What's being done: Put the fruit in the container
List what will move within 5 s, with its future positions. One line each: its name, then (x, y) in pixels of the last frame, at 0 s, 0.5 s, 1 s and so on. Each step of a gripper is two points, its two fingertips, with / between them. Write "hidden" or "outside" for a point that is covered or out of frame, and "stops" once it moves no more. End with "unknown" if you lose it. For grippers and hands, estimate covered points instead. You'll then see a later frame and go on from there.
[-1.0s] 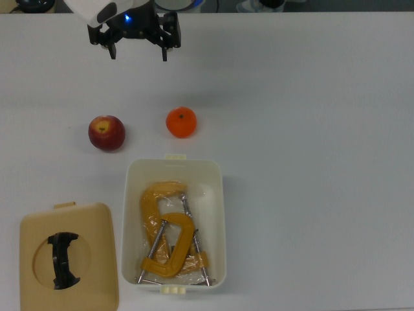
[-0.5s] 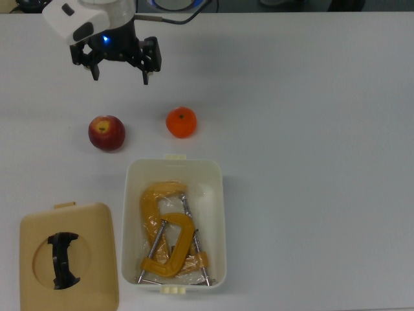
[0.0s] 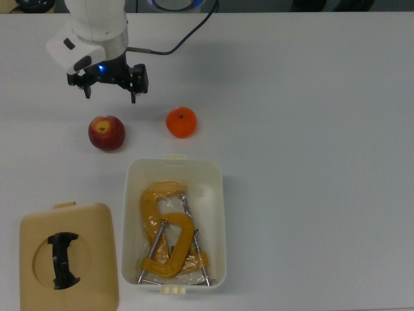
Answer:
red apple: (107, 133) (107, 133) (103, 133) (101, 134) (120, 138) (144, 166) (154, 197) stops
gripper: (92, 96)/(133, 100) (88, 115)/(127, 120) (86, 127)/(123, 132) (79, 125)/(115, 132) (84, 113)/(123, 124) (134, 157)/(170, 171) (137, 161)/(177, 178) (151, 113)/(195, 121) (172, 117)/(210, 121) (166, 121)/(202, 124) (170, 123)/(200, 126)

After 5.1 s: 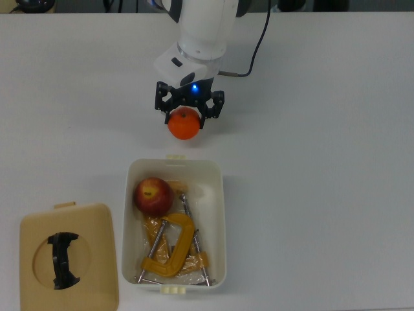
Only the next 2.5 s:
orange mandarin: (184, 123) (179, 130) (168, 166) (202, 200) (203, 196) (203, 196)
gripper: (170, 122)/(201, 126) (164, 127)/(200, 134) (154, 159)/(187, 171) (150, 166)/(190, 182) (149, 134)/(190, 149) (150, 102)/(192, 107)

